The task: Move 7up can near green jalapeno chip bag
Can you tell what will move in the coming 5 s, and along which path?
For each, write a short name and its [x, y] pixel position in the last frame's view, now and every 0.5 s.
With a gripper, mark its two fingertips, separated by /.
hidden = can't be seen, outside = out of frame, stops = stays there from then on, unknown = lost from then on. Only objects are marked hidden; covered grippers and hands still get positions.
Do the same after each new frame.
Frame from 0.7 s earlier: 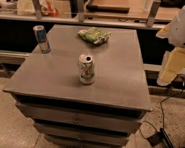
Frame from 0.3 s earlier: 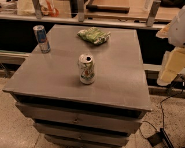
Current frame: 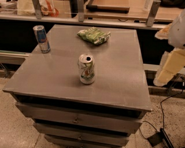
robot gripper with yellow fingers: [157, 84]/[156, 36] [142, 84]/[150, 43] [135, 84]/[147, 45] [129, 85]/[143, 46] [117, 89]/[132, 51] [106, 90]/[123, 55] [95, 92]/[114, 60] [89, 92]/[108, 58] [87, 90]/[107, 58] [81, 87]/[99, 57] [76, 82]/[90, 59]

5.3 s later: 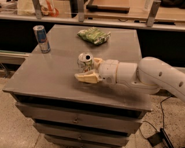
7up can: [86, 68] [88, 60] [92, 51] [98, 44] [103, 41] [106, 41] stops
robot gripper with yellow fingers: [76, 76]/[86, 60] [79, 66]/[89, 53] [84, 57]/[94, 45] [90, 49]/[100, 38] [95, 45]/[106, 36] [97, 43]/[108, 36] [96, 43]/[107, 36] [95, 43]/[108, 36] [95, 43]/[109, 36] [96, 47]/[119, 34] [102, 50]/[134, 31]

